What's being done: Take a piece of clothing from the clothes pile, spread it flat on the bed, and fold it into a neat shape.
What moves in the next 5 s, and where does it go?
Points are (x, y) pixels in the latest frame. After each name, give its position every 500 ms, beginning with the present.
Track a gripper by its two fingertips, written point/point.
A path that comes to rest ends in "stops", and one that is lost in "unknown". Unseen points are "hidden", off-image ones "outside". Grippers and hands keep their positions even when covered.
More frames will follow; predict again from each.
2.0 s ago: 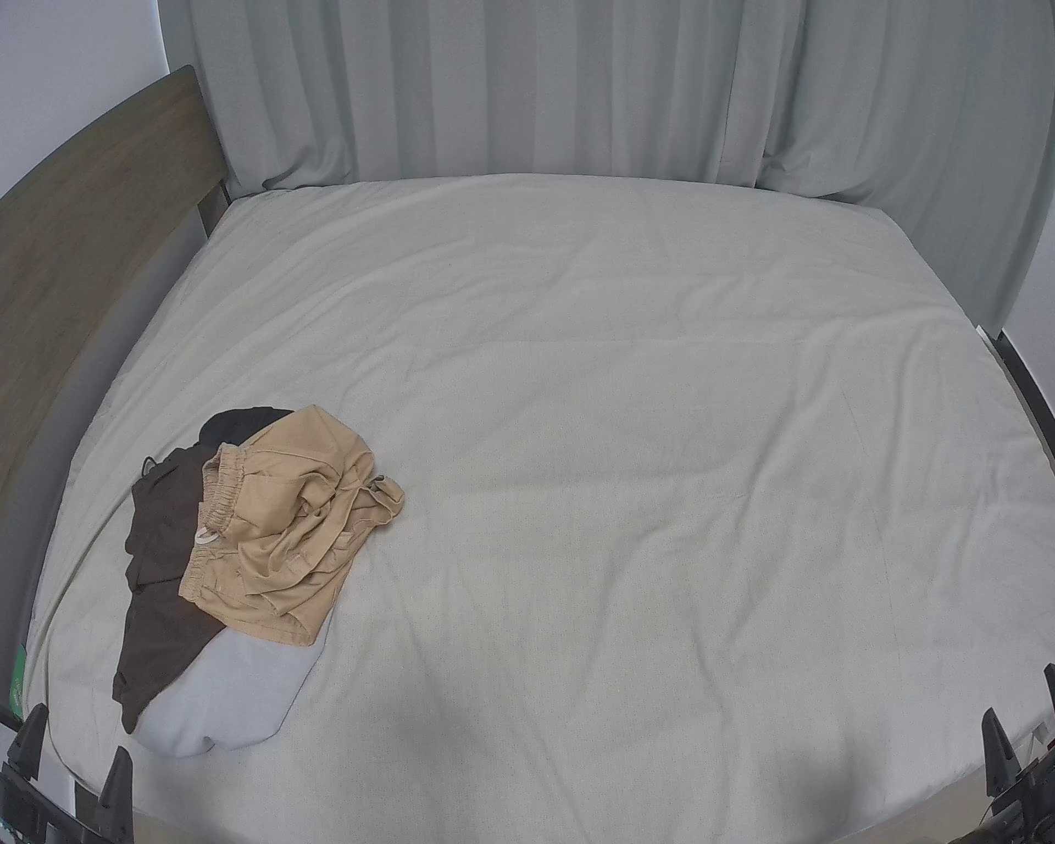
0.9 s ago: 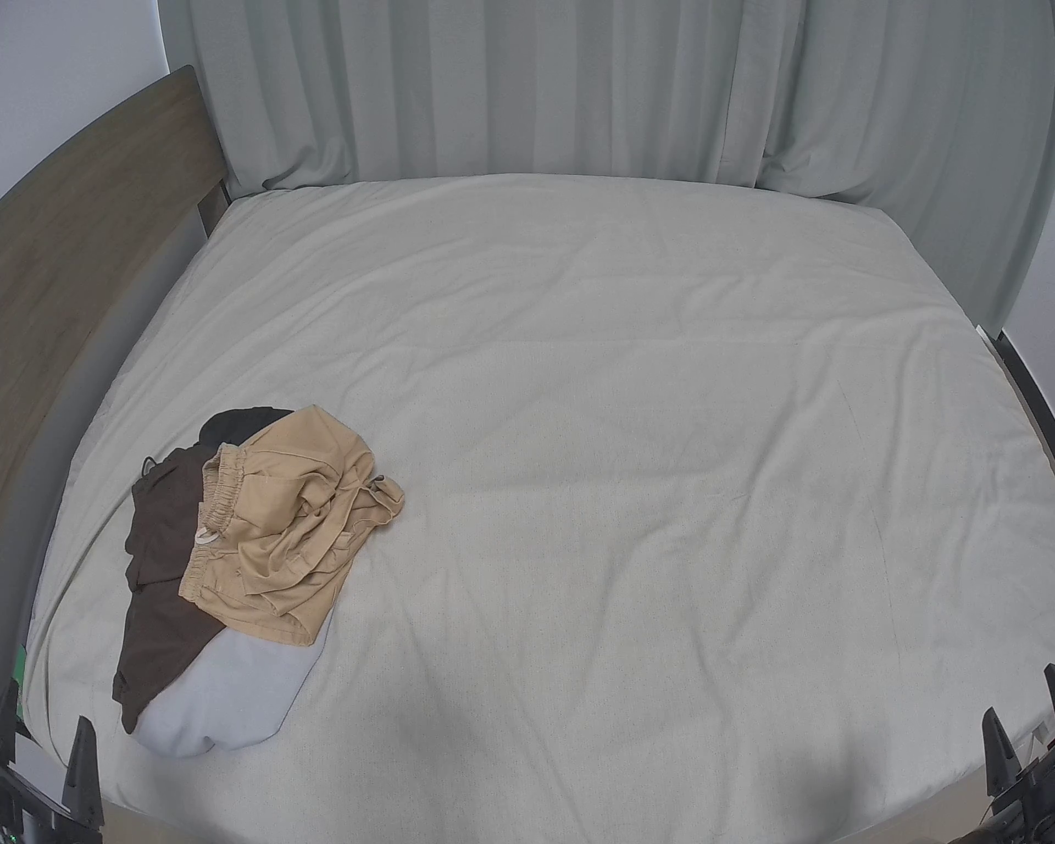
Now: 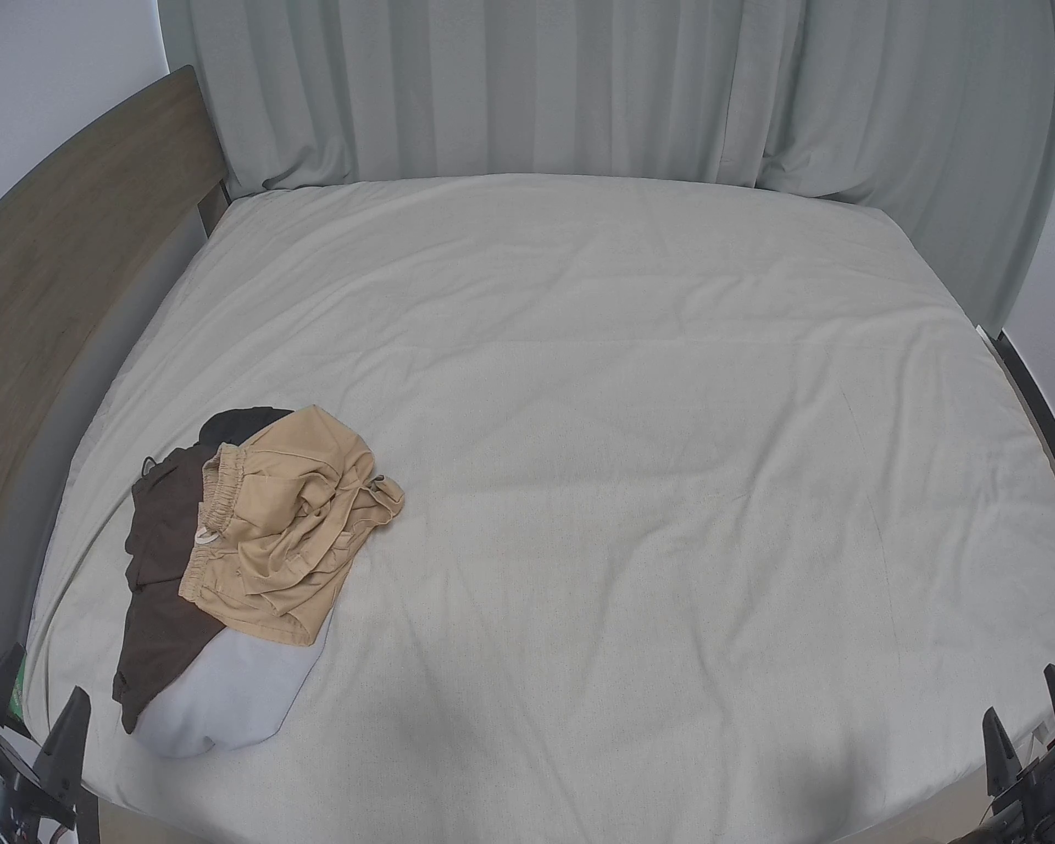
robot's left gripper: (22, 647)/(82, 692) (39, 613)/(89, 638) (68, 577)/(119, 593) (92, 569)/(147, 579) (120, 541)/(173, 544) (135, 528)/(184, 524) (149, 497)/(192, 486) (161, 482)/(202, 467) (181, 470)/(222, 453) (198, 468)/(239, 452) (227, 469)/(268, 456)

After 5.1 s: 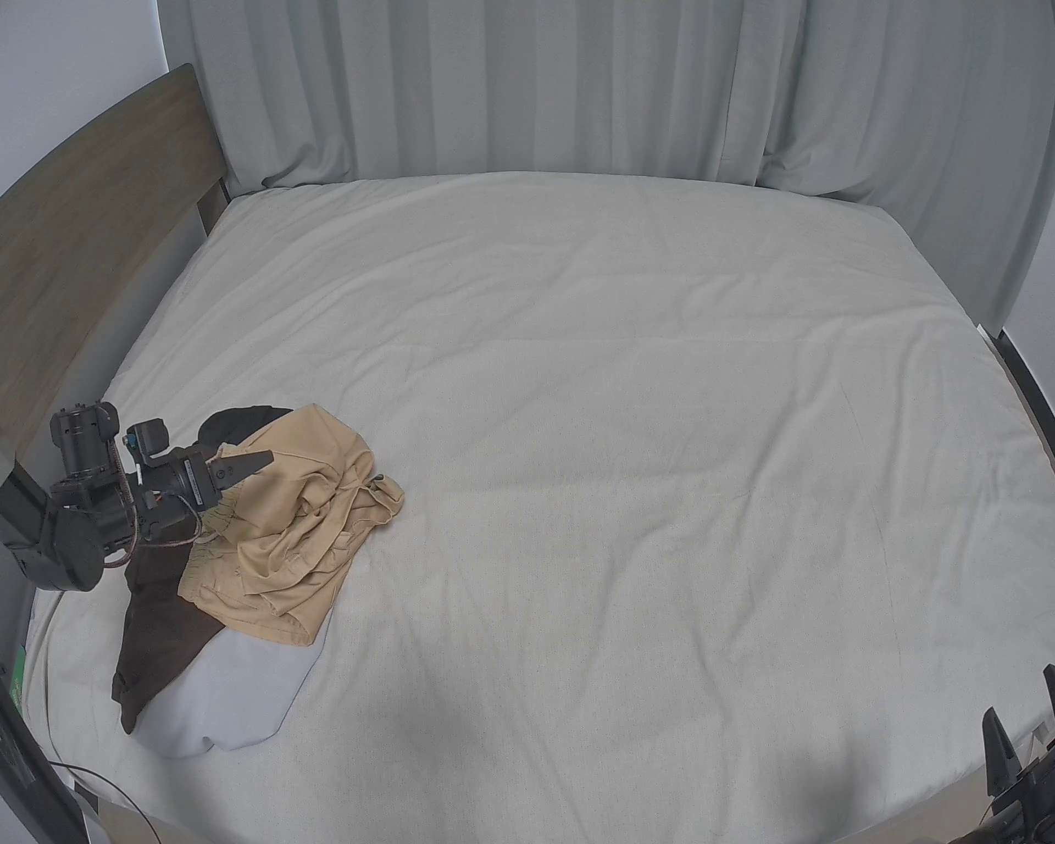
tan drawstring shorts: (287, 524) (287, 524) (287, 524) (289, 523) (294, 523) (299, 525) (304, 529) (309, 533) (315, 536) (335, 531) (373, 507)
robot's left gripper: (231, 472)/(272, 460) (242, 474)/(283, 462) (259, 474)/(269, 471) (259, 480)/(261, 480) (249, 484)/(251, 484) (245, 475)/(247, 474) (247, 486)/(250, 486) (253, 480)/(255, 478) (251, 427)/(252, 423) (254, 390)/(254, 385) (207, 254)/(204, 246)

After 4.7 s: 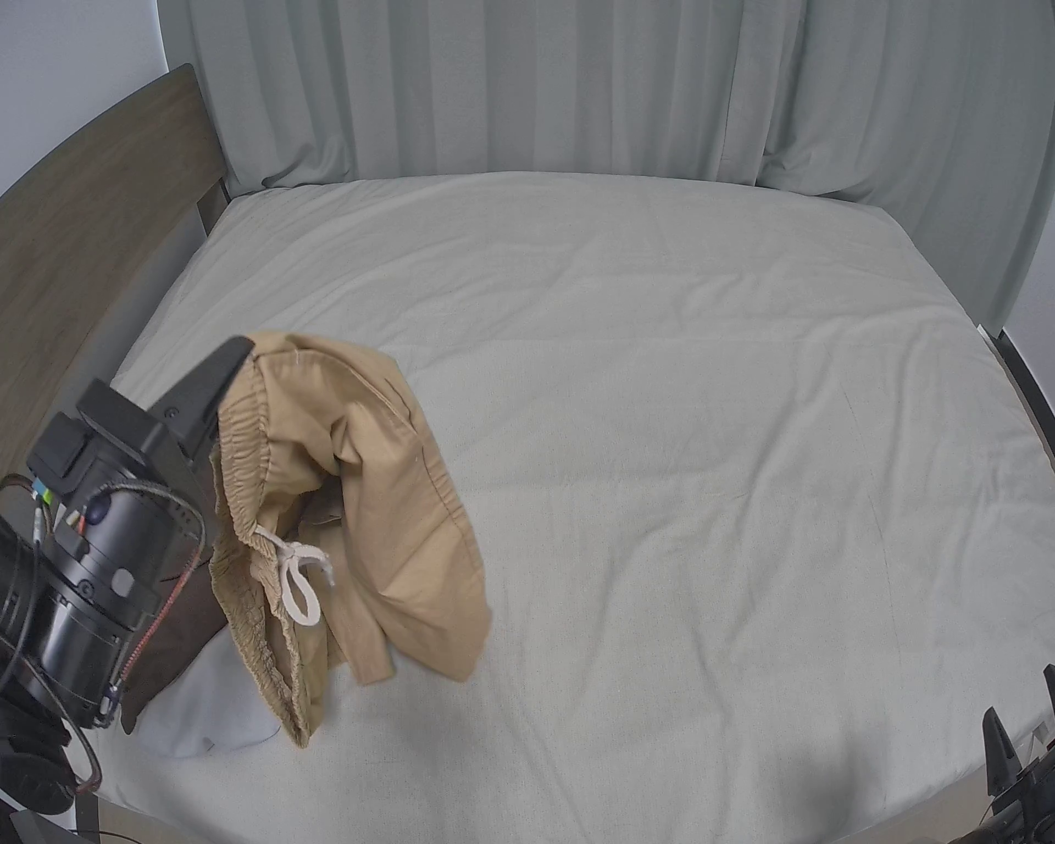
tan drawstring shorts: (343, 531) (387, 494) (377, 553) (442, 577) (698, 612) (736, 632) (626, 633) (610, 638) (602, 638) (593, 638) (590, 640)
robot's left gripper: (245, 353)/(243, 347) (199, 270)/(195, 262) (245, 400)/(244, 394) (447, 482)/(449, 477) (887, 492)/(894, 489) (762, 295)/(766, 289) (547, 483)/(551, 481) (422, 494)/(425, 491) (378, 498)/(381, 497) (388, 528)/(391, 528) (380, 533)/(383, 533)

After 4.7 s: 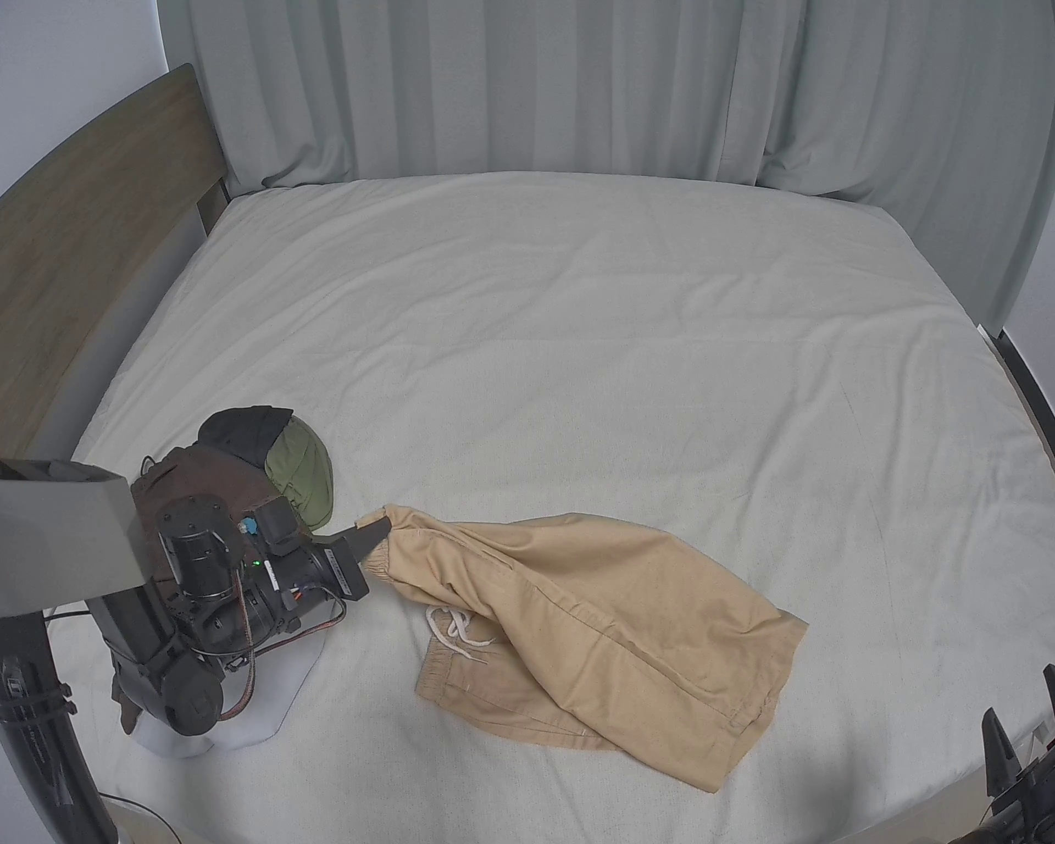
robot's left gripper: (385, 525)/(388, 525) (381, 541)/(385, 541) (378, 546)/(381, 546) (377, 545)/(380, 545) (376, 542)/(380, 542) (377, 542)/(380, 542) (377, 542)/(380, 541) (374, 533)/(377, 533) stops
robot's right gripper: (991, 709)/(1048, 667) (990, 709)/(1048, 667) (990, 710)/(1047, 667) outside (1011, 644)/(1054, 570) (942, 690)/(983, 606) (881, 747)/(910, 654) (843, 702)/(866, 626) (813, 686)/(839, 632) (768, 691)/(798, 655) (740, 701)/(775, 669)

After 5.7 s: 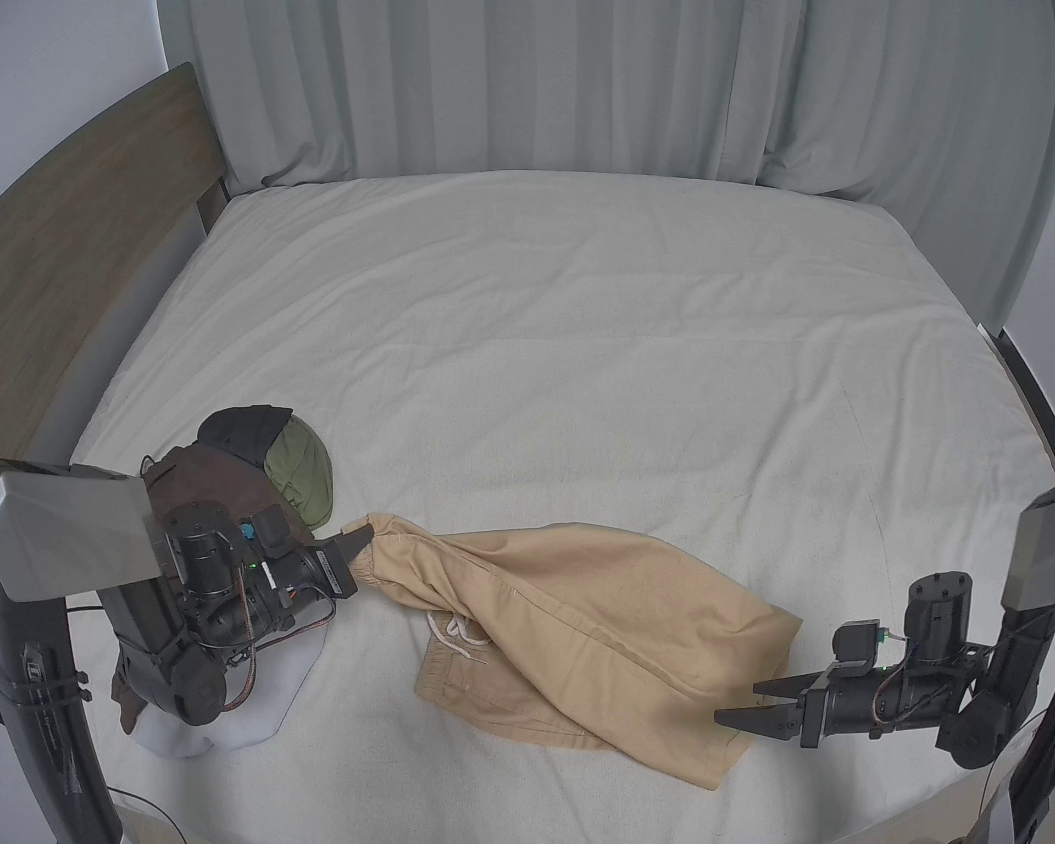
tan drawstring shorts: (587, 641) (587, 641) (587, 641) (586, 641) (584, 640) (574, 633) (565, 627) (557, 620) stops
robot's left gripper: (367, 531)/(370, 531) (367, 532)/(370, 531) (367, 531)/(370, 531) (367, 531)/(370, 531) (366, 530)/(369, 530) (359, 526)/(362, 526) (346, 516)/(349, 516) (319, 498)/(322, 498) (347, 533)/(350, 533) stops
robot's right gripper: (717, 712)/(755, 684) (709, 726)/(751, 707) (708, 730)/(750, 717) (700, 718)/(742, 708) (723, 702)/(725, 701) (740, 645)/(742, 645) (760, 578)/(762, 578) (768, 544)/(770, 544) (751, 564)/(753, 564) (725, 573)/(756, 576) (692, 568)/(726, 570)

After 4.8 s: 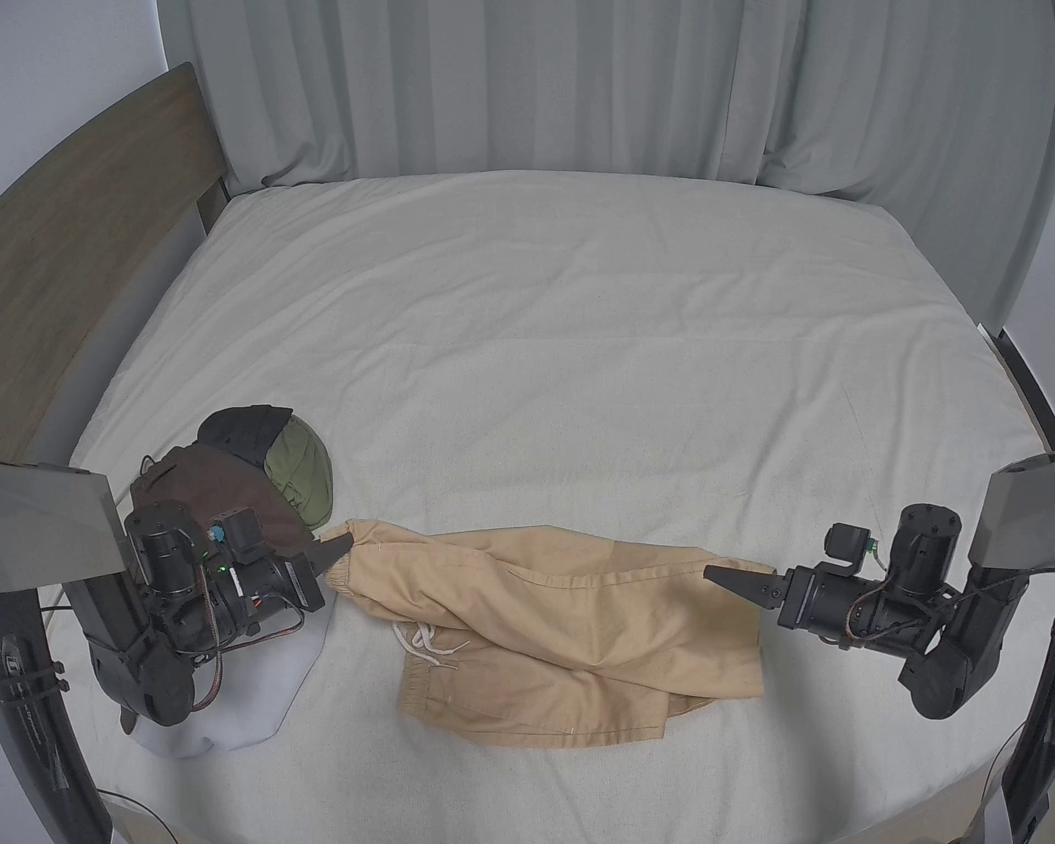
tan drawstring shorts: (554, 628) (554, 628) (554, 628) (554, 628) (551, 621) (549, 615) (544, 603) (531, 593) (517, 584) (518, 579) (524, 577)
robot's left gripper: (348, 540)/(351, 540) (347, 539)/(350, 540) (348, 540)/(351, 540) (348, 539)/(351, 539) (347, 534)/(350, 535) (340, 508)/(343, 508) (333, 483)/(336, 483) (317, 459)/(320, 460) (294, 448)/(297, 449) (298, 446)/(301, 447) (304, 451)/(307, 452)
robot's right gripper: (708, 568)/(741, 571) (687, 561)/(722, 564) (688, 545)/(726, 550) (686, 553)/(719, 557) (705, 552)/(707, 552) (710, 532)/(712, 531) (710, 517)/(711, 516) (709, 511)/(711, 510) (705, 509)/(707, 508) (710, 493)/(712, 492) (732, 466)/(734, 465)

